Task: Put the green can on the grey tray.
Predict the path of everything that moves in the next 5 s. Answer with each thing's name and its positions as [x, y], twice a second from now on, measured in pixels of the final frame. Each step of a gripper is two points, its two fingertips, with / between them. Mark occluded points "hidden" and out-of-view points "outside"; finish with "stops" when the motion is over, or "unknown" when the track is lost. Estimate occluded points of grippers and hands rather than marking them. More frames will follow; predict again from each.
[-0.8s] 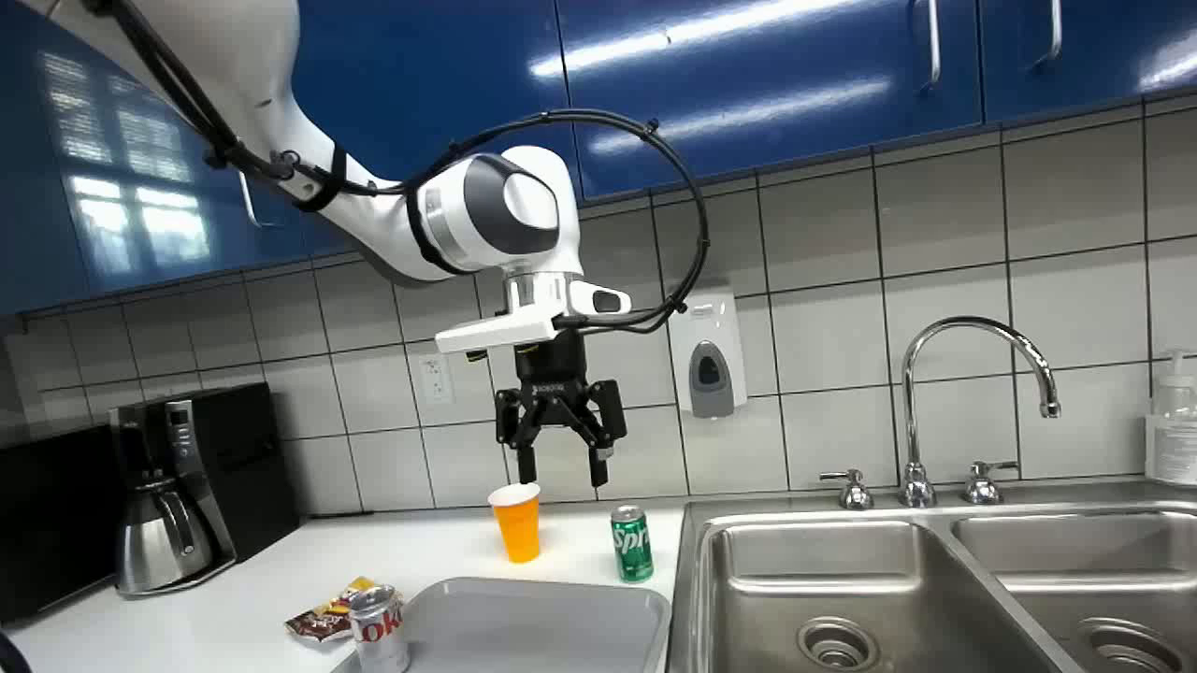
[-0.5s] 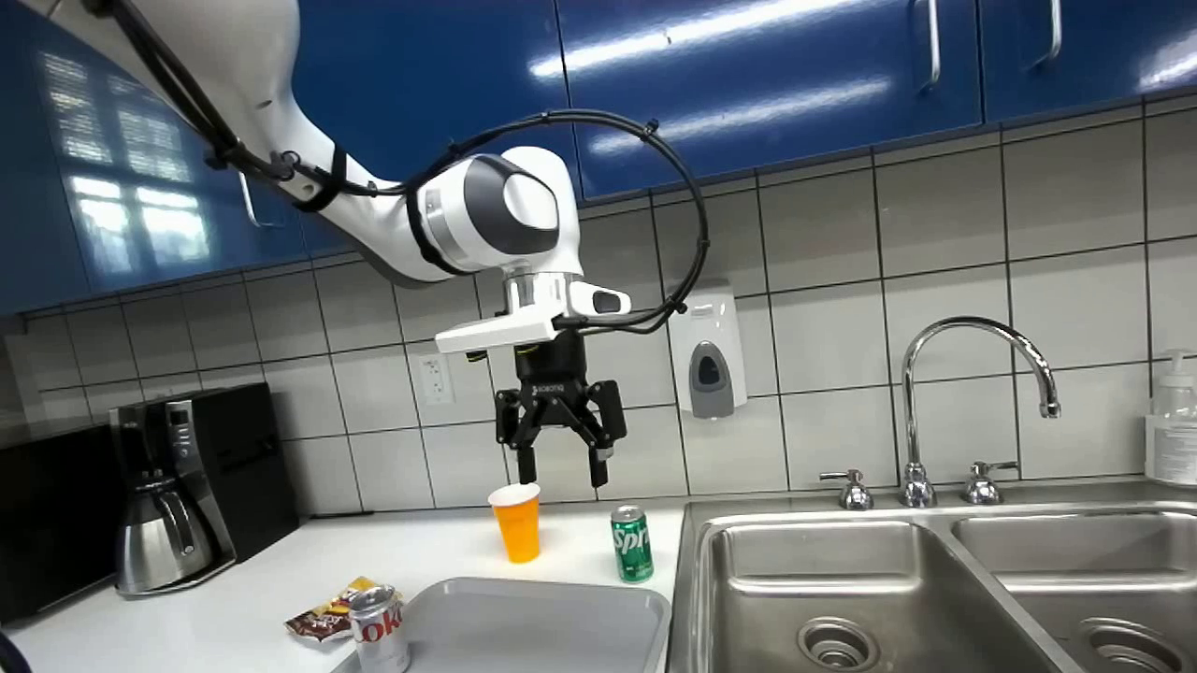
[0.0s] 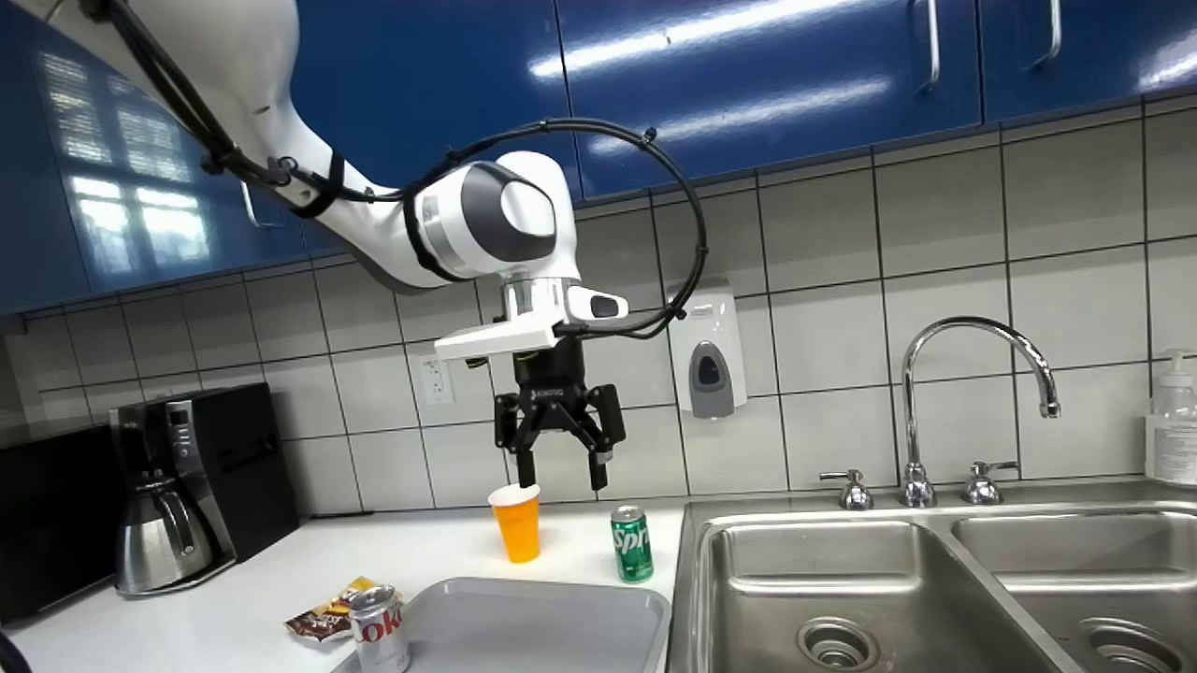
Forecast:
gripper: [601, 488]/[532, 488] [604, 522]/[535, 524] [622, 544]/[556, 545] [636, 561]/[574, 559] [644, 558]/[586, 556] [650, 553]/[596, 551] [656, 547]/[607, 544] [658, 547]/[610, 543] [656, 548]/[616, 544] [653, 548]/[622, 544] [652, 525]/[621, 521]

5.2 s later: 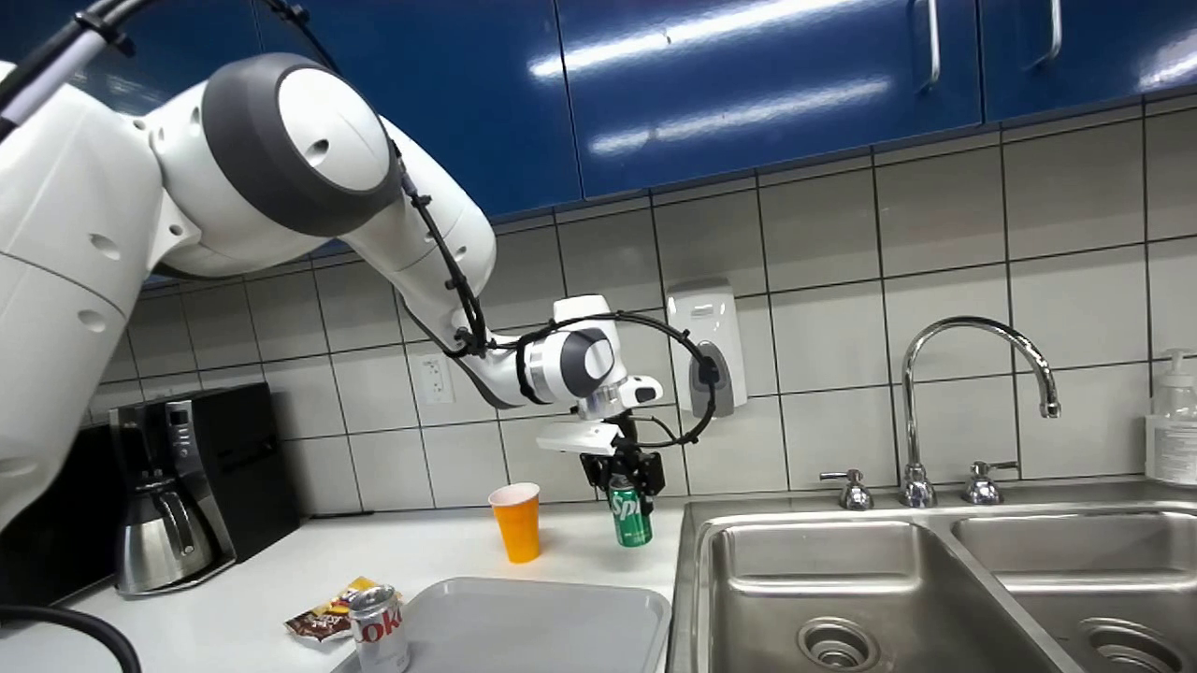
green Sprite can: [628, 510] [616, 507] [592, 537] [568, 570] [549, 603] [547, 630] [548, 641] stops
gripper: [650, 515]/[618, 511] [639, 510]/[606, 507] [614, 529]/[578, 525] [590, 569]/[549, 565] [576, 607]/[532, 605] [575, 627]/[530, 630] [575, 639]/[529, 644] [586, 626]/[518, 634] [588, 585]/[524, 592] [573, 546]/[511, 550] [543, 518]/[480, 522]

